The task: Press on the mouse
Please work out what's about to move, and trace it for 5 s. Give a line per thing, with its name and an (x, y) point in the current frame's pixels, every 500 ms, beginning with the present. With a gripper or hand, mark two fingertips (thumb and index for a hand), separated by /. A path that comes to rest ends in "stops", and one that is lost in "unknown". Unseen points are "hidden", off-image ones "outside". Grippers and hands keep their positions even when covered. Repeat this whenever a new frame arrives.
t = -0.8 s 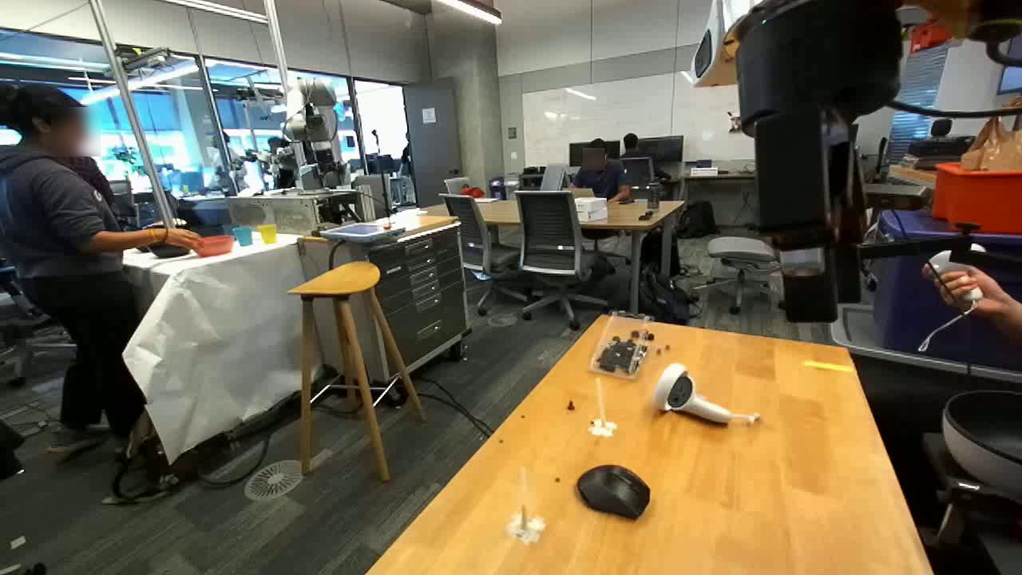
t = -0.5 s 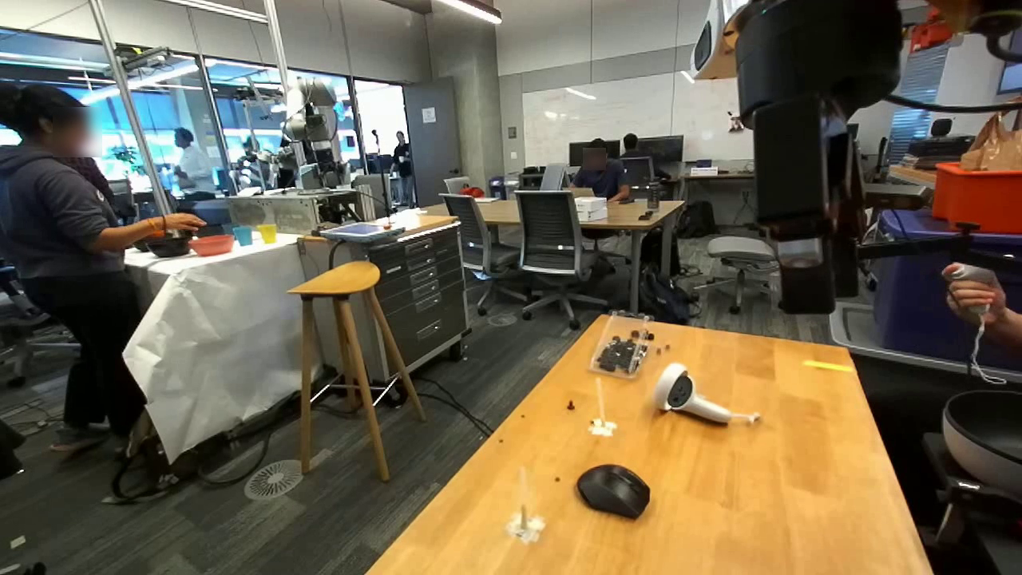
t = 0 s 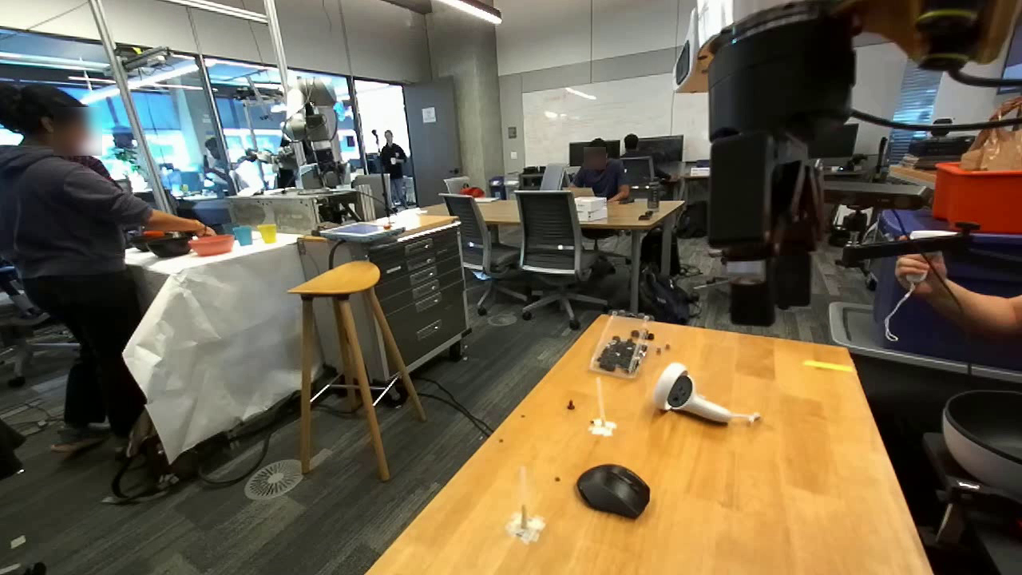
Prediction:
black computer mouse: (613, 490) (613, 490) (613, 490) (613, 490) (613, 490) (613, 490) (613, 490) (613, 490) (607, 490) (599, 490) (591, 490)
human hand on the left: (203, 235)/(214, 233) (209, 235)/(220, 233) (209, 235)/(220, 233) (209, 235)/(220, 233) (178, 226)/(187, 223) (171, 222)/(179, 220) (221, 223)/(234, 222) (231, 224)/(244, 222) (224, 227)/(237, 225) (214, 231)/(227, 229) (204, 235)/(217, 233)
human hand on the right: (917, 257)/(897, 264) (899, 256)/(882, 262) (882, 270)/(866, 274) (865, 285)/(849, 287) (846, 297)/(831, 302) (830, 314)/(814, 319) outside outside outside outside (845, 283)/(830, 286)
gripper: (789, 304)/(753, 324) (687, 291)/(642, 310) (651, 306)/(634, 317) (652, 347)/(651, 347) (670, 394)/(669, 394) (678, 420)/(677, 421) (673, 436)/(673, 436) (666, 466)/(665, 466) (653, 485)/(652, 485) (635, 489)/(634, 489) (610, 481)/(610, 481)

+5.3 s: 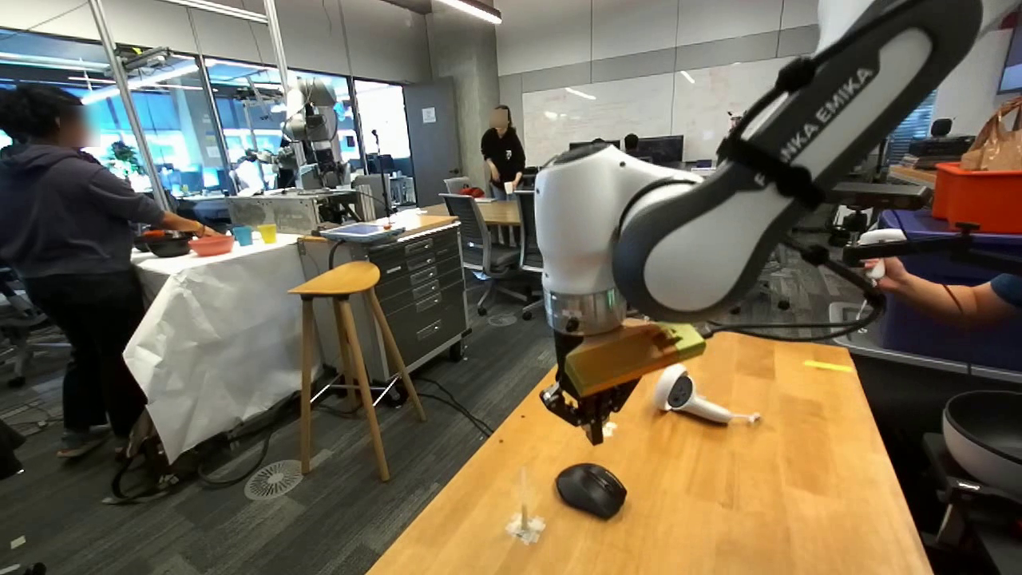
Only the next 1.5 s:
human hand on the right: (880, 252)/(864, 260) (906, 228)/(882, 235) (917, 228)/(891, 235) (926, 233)/(899, 238)
gripper: (596, 439)/(595, 439) (617, 372)/(616, 372) (653, 327)/(644, 329) (676, 301)/(630, 313)

